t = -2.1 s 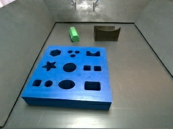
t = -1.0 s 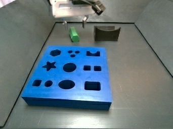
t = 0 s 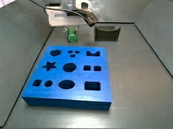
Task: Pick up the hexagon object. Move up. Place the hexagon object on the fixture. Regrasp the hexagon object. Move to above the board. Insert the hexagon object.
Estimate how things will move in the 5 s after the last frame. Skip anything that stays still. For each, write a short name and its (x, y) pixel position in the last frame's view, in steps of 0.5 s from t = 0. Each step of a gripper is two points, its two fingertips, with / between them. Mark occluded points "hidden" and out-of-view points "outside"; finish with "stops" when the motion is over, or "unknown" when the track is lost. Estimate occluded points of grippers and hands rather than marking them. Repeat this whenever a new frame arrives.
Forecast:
green hexagonal peg: (72, 34) (72, 34) (71, 32) (70, 25) (70, 17) (69, 7) (68, 1) hidden hidden hidden (98, 0)
gripper: (76, 37)/(69, 37) (75, 36)/(69, 37) (75, 35)/(68, 36) (74, 28)/(67, 28) (74, 20)/(67, 20) (73, 9)/(65, 9) outside outside outside outside (103, 1)/(95, 1)

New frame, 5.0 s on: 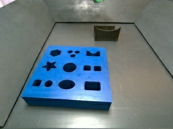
green hexagonal peg: (98, 0) (102, 1) (106, 3) (107, 12) (106, 22) (107, 27) (106, 28) stops
gripper: (103, 1)/(95, 1) (107, 1)/(99, 1) (112, 2)/(104, 2) (111, 16)/(103, 16) (110, 27)/(103, 27) (114, 29)/(100, 28) (117, 20)/(101, 20) (119, 8)/(102, 8) outside (124, 1)/outside (123, 1)/outside

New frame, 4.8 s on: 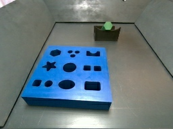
green hexagonal peg: (106, 28) (106, 28) (106, 28) (106, 28) (106, 28) (106, 28) (106, 28) (106, 28) (104, 21) hidden hidden
gripper: (123, 1)/outside (122, 0)/outside outside outside outside (116, 11)/(99, 11) (115, 22)/(99, 22) (114, 29)/(99, 29) (107, 24)/(100, 23) (103, 9)/(96, 9) outside

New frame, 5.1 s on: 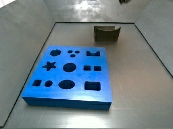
green hexagonal peg: hidden hidden hidden hidden hidden hidden (81, 1) (75, 9) (68, 19) (63, 28) (58, 36)
gripper: outside outside outside outside outside outside outside (82, 2)/outside (69, 14)/(60, 10) (61, 28)/(52, 24) (64, 36)/(56, 32)

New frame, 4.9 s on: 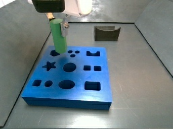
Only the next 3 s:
green hexagonal peg: (59, 36) (55, 39) (53, 40) (53, 42) (56, 45) (59, 46) (61, 48)
blue board with shaped holes: (71, 75) (71, 75) (71, 75) (71, 75) (72, 75) (74, 74) (75, 74)
gripper: (64, 35)/(56, 32) (58, 40)/(51, 36) (57, 40)/(50, 37) (58, 41)/(50, 37) (60, 45)/(53, 42) (66, 47)/(59, 44) (66, 50)/(59, 47)

